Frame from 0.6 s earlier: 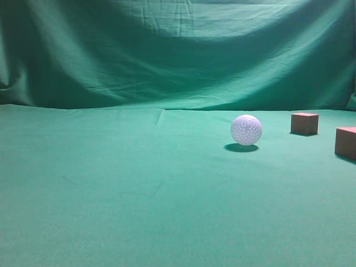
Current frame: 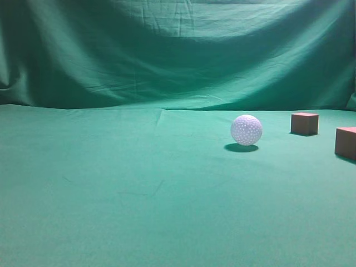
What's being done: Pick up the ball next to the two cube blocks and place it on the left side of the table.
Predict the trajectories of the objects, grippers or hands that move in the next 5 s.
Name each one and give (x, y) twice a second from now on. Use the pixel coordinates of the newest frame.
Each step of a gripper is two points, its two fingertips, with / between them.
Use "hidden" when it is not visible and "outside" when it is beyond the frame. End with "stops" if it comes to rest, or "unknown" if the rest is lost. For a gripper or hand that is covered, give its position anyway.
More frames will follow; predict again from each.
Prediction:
white dimpled ball: (246, 130) (246, 130) (246, 130) (246, 130) (246, 130) (247, 130) (233, 119) (137, 49) (44, 65) (3, 113) (8, 122)
robot's right gripper: outside outside outside outside (271, 53)/(279, 55) (220, 120)/(245, 119) (232, 128)/(243, 126) (150, 22)/(164, 29) (10, 59)/(30, 64) outside/(11, 110) outside/(19, 103)

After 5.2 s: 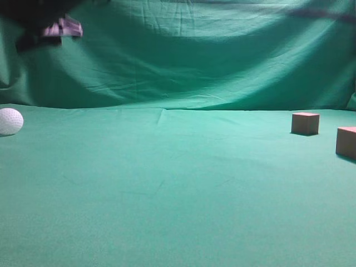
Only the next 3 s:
robot's right gripper: outside/(13, 40) outside outside stops

